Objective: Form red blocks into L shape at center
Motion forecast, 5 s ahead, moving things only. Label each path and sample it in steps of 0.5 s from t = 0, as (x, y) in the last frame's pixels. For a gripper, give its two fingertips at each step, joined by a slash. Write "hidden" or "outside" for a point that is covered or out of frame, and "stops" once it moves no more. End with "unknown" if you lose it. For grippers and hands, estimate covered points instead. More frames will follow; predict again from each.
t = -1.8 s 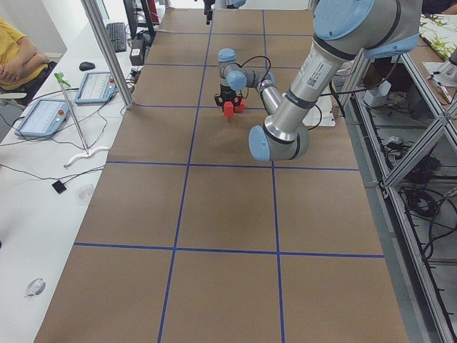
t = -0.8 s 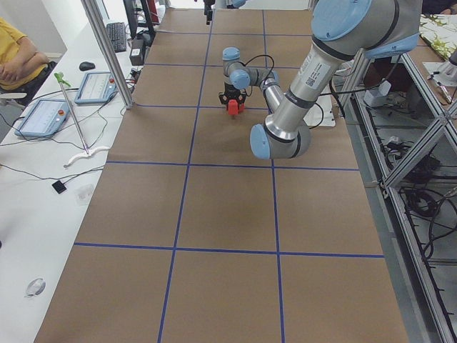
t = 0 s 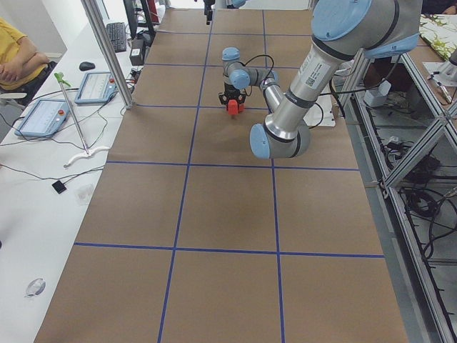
robot's left gripper: (228, 110)/(238, 110) (228, 111)/(238, 110) (228, 110)/(237, 110) (228, 111)/(237, 110) (227, 111)/(237, 110) (227, 111)/(236, 111) (226, 111)/(237, 111) (224, 110)/(239, 109) (223, 106)/(238, 106) (213, 102)/(230, 102) (186, 124)/(203, 121)

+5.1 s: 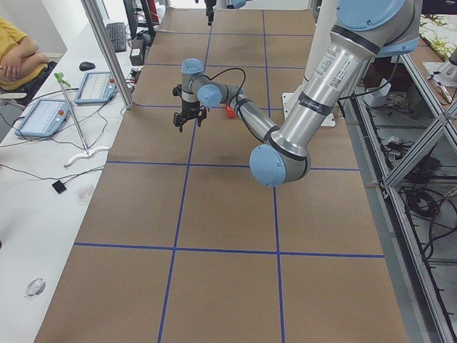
robot's left gripper: (181, 132)/(198, 127) (177, 170)/(191, 158) (183, 208)/(193, 189) (192, 253)/(201, 229) (213, 277)/(217, 248) (221, 278)/(224, 248) (220, 271)/(225, 243) (214, 254)/(221, 228) (216, 250)/(222, 225) stops
robot's right gripper: (209, 25)/(207, 16) (213, 24)/(211, 16) (220, 14)/(218, 7) (232, 7)/(231, 0) (237, 4)/outside stops

